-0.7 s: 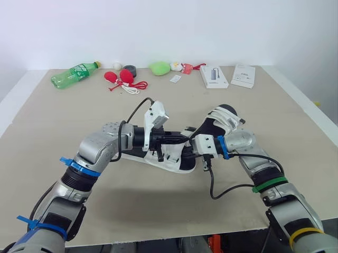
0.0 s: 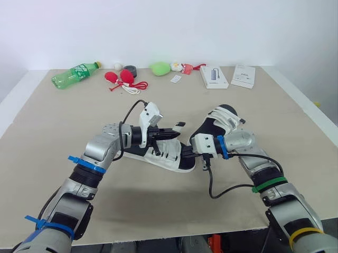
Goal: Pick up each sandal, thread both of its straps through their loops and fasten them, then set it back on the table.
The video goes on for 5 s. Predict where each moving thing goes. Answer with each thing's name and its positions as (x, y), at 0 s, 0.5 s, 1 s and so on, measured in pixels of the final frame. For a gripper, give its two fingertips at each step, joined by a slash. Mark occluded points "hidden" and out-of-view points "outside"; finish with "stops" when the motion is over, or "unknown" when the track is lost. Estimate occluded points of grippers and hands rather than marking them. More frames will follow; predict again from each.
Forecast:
black and white sandal: (154, 152) (154, 152) (154, 152) (154, 152) (154, 152) (152, 150) (151, 151) (153, 151) (156, 152) (158, 153) (149, 139)
black and white sandal: (215, 130) (215, 130) (215, 130) (215, 130) (215, 130) (212, 129) (212, 129) (214, 129) (217, 130) (220, 131) (222, 128)
left gripper: (181, 134)/(178, 131) (180, 136)/(176, 129) (179, 130)/(176, 123) (179, 125)/(176, 119) (176, 135)/(174, 131) (174, 129)/(172, 125) (169, 125)/(165, 118) (165, 126)/(162, 115) (164, 134)/(164, 121) (162, 143)/(165, 126) (153, 133)/(155, 122)
right gripper: (173, 157)/(173, 152) (173, 157)/(173, 152) (173, 157)/(173, 153) (173, 157)/(173, 153) (173, 157)/(173, 153) (171, 156)/(171, 152) (170, 157)/(170, 152) (178, 158)/(178, 149) (192, 161)/(191, 144) (206, 164)/(204, 140) (203, 161)/(204, 136)

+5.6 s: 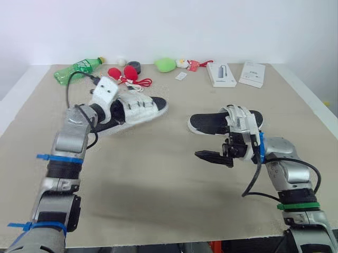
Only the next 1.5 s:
black and white sandal: (130, 113) (120, 117) (110, 120) (102, 122)
left gripper: (134, 109)/(130, 103) (121, 112)/(117, 103) (108, 115)/(104, 104) (98, 117)/(93, 104)
right gripper: (194, 153)/(198, 129) (191, 154)/(194, 129) (188, 154)/(189, 130) (185, 154)/(185, 130)

